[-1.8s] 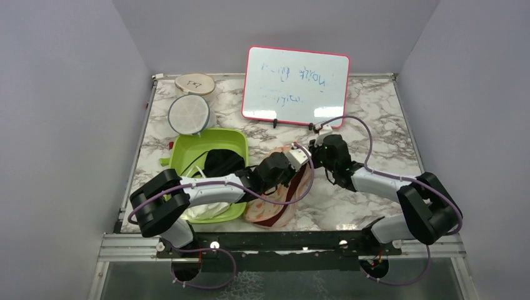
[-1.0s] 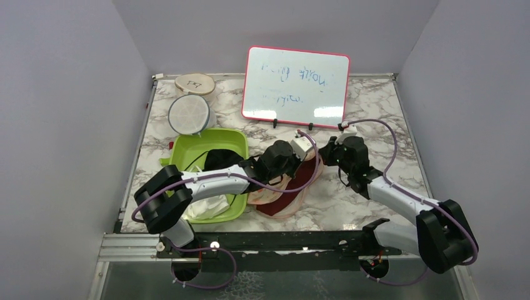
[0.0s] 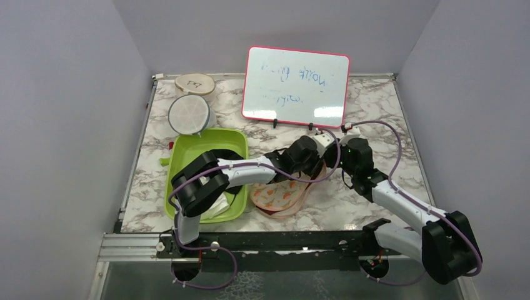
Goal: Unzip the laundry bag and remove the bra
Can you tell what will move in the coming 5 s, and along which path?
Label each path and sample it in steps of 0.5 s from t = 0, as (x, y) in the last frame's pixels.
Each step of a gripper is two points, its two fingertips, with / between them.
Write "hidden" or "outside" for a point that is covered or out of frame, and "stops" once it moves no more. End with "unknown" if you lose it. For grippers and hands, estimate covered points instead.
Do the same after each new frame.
robot's left gripper: (316, 161)/(319, 164) (311, 163)/(312, 165) (311, 163)/(312, 165) (311, 158)/(312, 159) (311, 162)/(312, 163) (313, 174)/(315, 177) (305, 197)/(308, 202) stops
robot's right gripper: (322, 152)/(323, 152) (323, 152)/(324, 152) (326, 148)/(327, 148) (329, 151)/(330, 151) (327, 153)/(335, 155) (328, 158)/(342, 163) (320, 158)/(332, 163) (326, 162)/(334, 167) (327, 166)/(330, 169) stops

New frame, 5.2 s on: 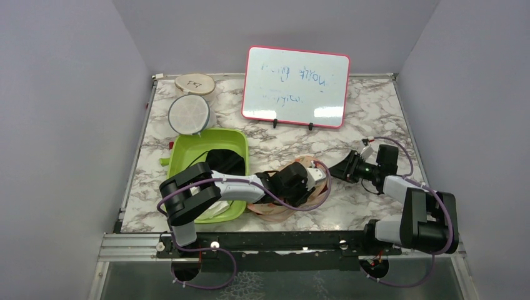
robot's left gripper: (303, 196)/(305, 200) (303, 196)/(305, 200) (303, 196)/(306, 200) (304, 196)/(306, 200) (304, 197)/(306, 200) (304, 197)/(306, 200) (302, 193)/(307, 199) (315, 172)/(326, 186) (319, 172)/(324, 178) (317, 185)/(318, 186) (319, 189)/(319, 191)
robot's right gripper: (327, 170)/(330, 173) (327, 168)/(329, 170) (326, 167)/(328, 169) (326, 167)/(327, 168) (326, 168)/(326, 168) (326, 167)/(326, 168) (327, 164)/(328, 165) (328, 162)/(328, 163) (328, 163)/(328, 164) (326, 163)/(326, 163) (306, 155)/(307, 156)

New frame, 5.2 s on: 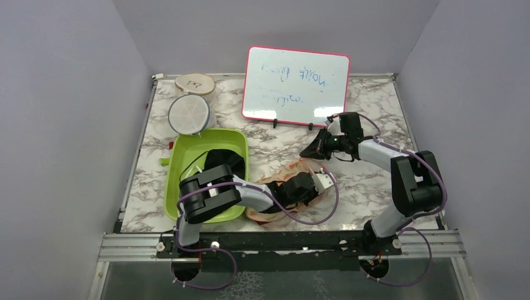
peach patterned mesh laundry bag: (289, 191) (291, 191) (293, 191) (295, 189) (295, 188) (295, 188) (295, 182) (296, 169) (296, 163) stops
dark red bra: (287, 195) (289, 194) (291, 192) hidden hidden hidden hidden (291, 181) stops
robot's left gripper: (319, 189)/(319, 191) (324, 179)/(325, 181) (321, 168)/(329, 183) (294, 177)/(299, 201) (292, 189)/(293, 210) (288, 190)/(289, 195) (292, 156)/(293, 158) (296, 129)/(298, 131) (273, 124)/(289, 145) (285, 180)/(287, 200) (290, 184)/(290, 195)
robot's right gripper: (301, 154)/(301, 155) (322, 135)/(336, 138) (336, 127)/(357, 126) (334, 129)/(356, 127) (333, 132)/(355, 131) stops

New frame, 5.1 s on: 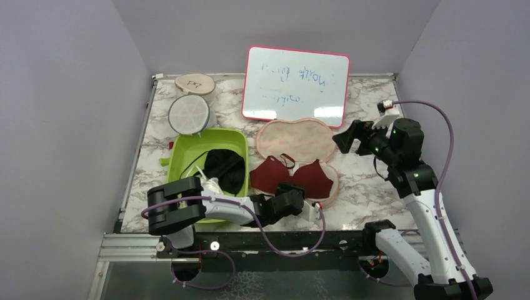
dark red bra: (291, 177) (292, 175) (293, 168) (283, 156) (247, 141) (199, 151) (214, 171) stops
robot's left gripper: (292, 184)/(291, 195) (294, 185)/(294, 188) (297, 168)/(297, 169) (275, 117)/(277, 119) (219, 100)/(221, 101) (171, 118)/(174, 118) (198, 150)/(200, 151) (200, 153)/(202, 154) (194, 156)/(196, 156) (188, 159)/(201, 156) (181, 148)/(208, 144)
robot's right gripper: (334, 136)/(356, 135) (334, 137)/(356, 135) (335, 136)/(357, 135) (336, 134)/(359, 134) (334, 133)/(356, 133) (330, 136)/(350, 136) (330, 136)/(351, 136) (327, 138)/(347, 139) (325, 143)/(344, 144) (320, 143)/(338, 146) (322, 141)/(339, 145)

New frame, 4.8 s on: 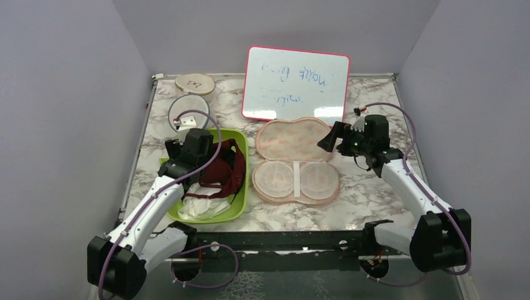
robot's left gripper: (181, 156)/(204, 151) (192, 137)/(218, 137) (217, 135)/(242, 139) (214, 148)/(240, 149) (210, 132)/(237, 134) (219, 133)/(244, 139) (227, 135)/(252, 143) (251, 120)/(271, 134) (284, 101)/(296, 120) (304, 108)/(306, 130) (301, 111)/(302, 126)
robot's right gripper: (319, 143)/(337, 147) (323, 140)/(340, 146) (324, 139)/(341, 144) (327, 134)/(344, 140) (331, 135)/(345, 141) (325, 134)/(332, 137) (322, 135)/(325, 136) stops

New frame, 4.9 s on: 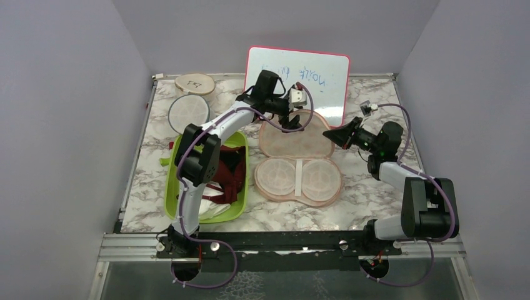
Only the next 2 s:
peach patterned mesh laundry bag: (298, 158) (297, 160) (299, 172) (300, 178) (300, 178)
robot's left gripper: (302, 108)/(303, 128) (298, 122)/(298, 123) (307, 144)/(308, 146) (301, 173)/(306, 179) (290, 169)/(304, 189)
robot's right gripper: (324, 133)/(324, 132) (323, 134)/(327, 132) (333, 118)/(343, 118) (334, 121)/(345, 121) (305, 136)/(316, 133)

